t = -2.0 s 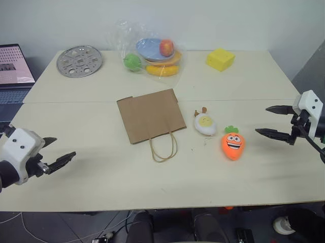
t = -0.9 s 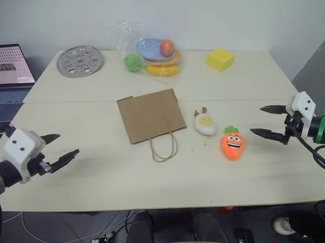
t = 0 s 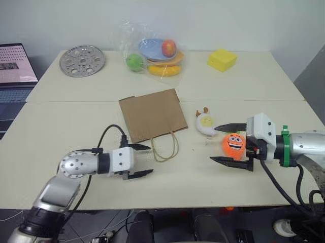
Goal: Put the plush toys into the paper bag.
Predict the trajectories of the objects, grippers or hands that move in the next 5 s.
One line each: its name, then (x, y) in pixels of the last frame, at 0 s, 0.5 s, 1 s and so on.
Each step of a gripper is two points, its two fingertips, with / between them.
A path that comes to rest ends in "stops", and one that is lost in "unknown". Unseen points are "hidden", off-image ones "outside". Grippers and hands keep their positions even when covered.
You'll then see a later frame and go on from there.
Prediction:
brown paper bag: (154, 116) (156, 116) (156, 116) (155, 116) (157, 114) (160, 112) (154, 111) (149, 107) (152, 108) stops
left gripper: (151, 148)/(153, 170) (161, 142)/(164, 162) (165, 144)/(166, 157) (162, 136)/(164, 140) (163, 123)/(164, 125) (165, 104)/(166, 106) (151, 67)/(152, 69) (148, 52)/(149, 55) (160, 88)/(161, 90) (155, 107)/(156, 109) (154, 96)/(155, 98)
right gripper: (214, 129)/(210, 157) (209, 134)/(206, 164) (211, 136)/(208, 166) (204, 135)/(200, 164) (184, 127)/(179, 147) (160, 119)/(155, 126) (167, 119)/(161, 130) (164, 119)/(158, 130) (165, 110)/(159, 120) (202, 115)/(194, 133) (208, 121)/(202, 128)

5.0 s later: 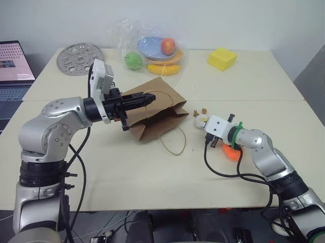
fried egg plush toy: (205, 123) (186, 126) (160, 121) (146, 115) (148, 117) (150, 118) stops
orange carrot plush toy: (233, 145) (233, 145) (234, 145) (235, 145) (235, 145) (236, 145) (206, 129) (176, 114) (163, 109) (163, 112) (163, 113)
left gripper: (154, 96)/(155, 98) (153, 96)/(154, 98) (153, 93)/(154, 96) (153, 91)/(154, 93) (153, 91)/(154, 93) (153, 92)/(154, 94) (153, 90)/(154, 92) (153, 89)/(154, 91) (153, 89)/(154, 91) (153, 86)/(154, 88) (155, 86)/(156, 88)
right gripper: (208, 121)/(202, 128) (190, 125)/(188, 132) (164, 118)/(161, 125) (147, 110)/(142, 117) (195, 126)/(188, 140) (234, 139)/(226, 156) (206, 124)/(198, 138) (177, 110)/(171, 120) (165, 105)/(156, 116) (167, 105)/(152, 122) (187, 122)/(177, 145)

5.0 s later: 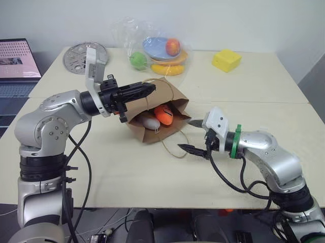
brown paper bag: (156, 110) (156, 110) (156, 106) (163, 112) (170, 114) (175, 107) (176, 108) (177, 108) (178, 108) (179, 109) (180, 110)
fried egg plush toy: (149, 121) (149, 121) (148, 116) (155, 120) (162, 123) hidden (165, 114) hidden hidden hidden hidden
orange carrot plush toy: (163, 113) (163, 114) (162, 108) (169, 108) (174, 110) (178, 105) (180, 106) (181, 106) (181, 106) (181, 106) hidden
left gripper: (155, 86)/(156, 88) (152, 87)/(153, 89) (151, 87)/(152, 89) (155, 71)/(156, 74) (162, 68)/(163, 70) (164, 70)/(166, 74) (151, 78)/(159, 92) (146, 90)/(156, 102) (143, 98)/(155, 110) (148, 103)/(158, 116) (156, 105)/(162, 112)
right gripper: (187, 122)/(177, 145) (185, 134)/(180, 142) (185, 125)/(184, 126) (189, 96)/(188, 98) (191, 87)/(190, 89) (194, 86)/(190, 89) (210, 86)/(196, 96) (214, 99)/(204, 118) (216, 108)/(208, 132) stops

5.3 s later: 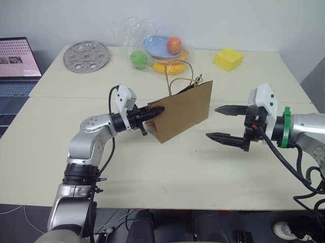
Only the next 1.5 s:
brown paper bag: (180, 110) (187, 120) (197, 129) (195, 129)
left gripper: (160, 106)/(165, 109) (163, 110)/(165, 112) (173, 119)/(175, 122) (136, 115)/(143, 136)
right gripper: (214, 110)/(206, 134) (234, 111)/(222, 135) (246, 117)/(232, 142) (250, 115)/(239, 140)

